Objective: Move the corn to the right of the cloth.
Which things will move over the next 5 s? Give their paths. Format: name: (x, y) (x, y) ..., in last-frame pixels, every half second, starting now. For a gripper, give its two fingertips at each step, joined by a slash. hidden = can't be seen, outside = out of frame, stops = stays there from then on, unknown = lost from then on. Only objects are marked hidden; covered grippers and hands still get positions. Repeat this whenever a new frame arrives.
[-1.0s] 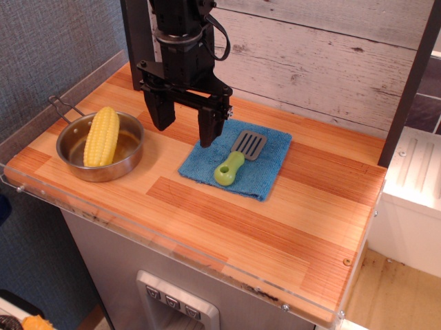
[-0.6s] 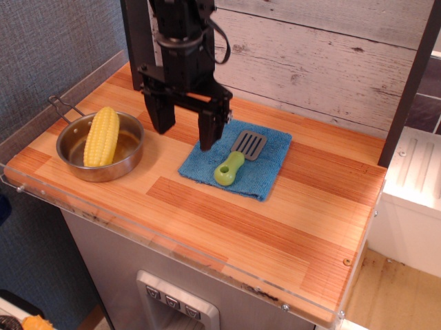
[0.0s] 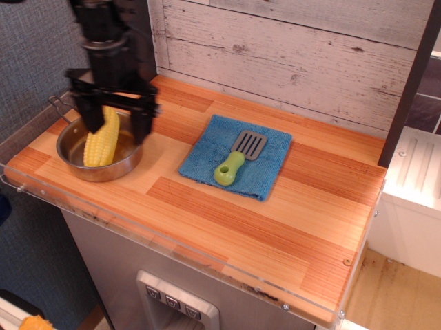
yellow corn cob: (102, 138) (102, 139) (104, 141) (121, 130) (153, 82) (261, 136) (307, 179) (311, 195) (306, 191) stops
small steel pan: (100, 145) (100, 145) (100, 145) (108, 150) stops
black robot gripper: (94, 131)/(139, 144) (80, 142)/(122, 152) (85, 157)/(119, 162) (102, 140)/(138, 148) (134, 98)/(173, 102) (238, 151)/(280, 158) (283, 192)/(325, 202) (286, 203)/(330, 214) (278, 175)/(336, 190) (207, 121)/(268, 134) (131, 125)/(184, 139)

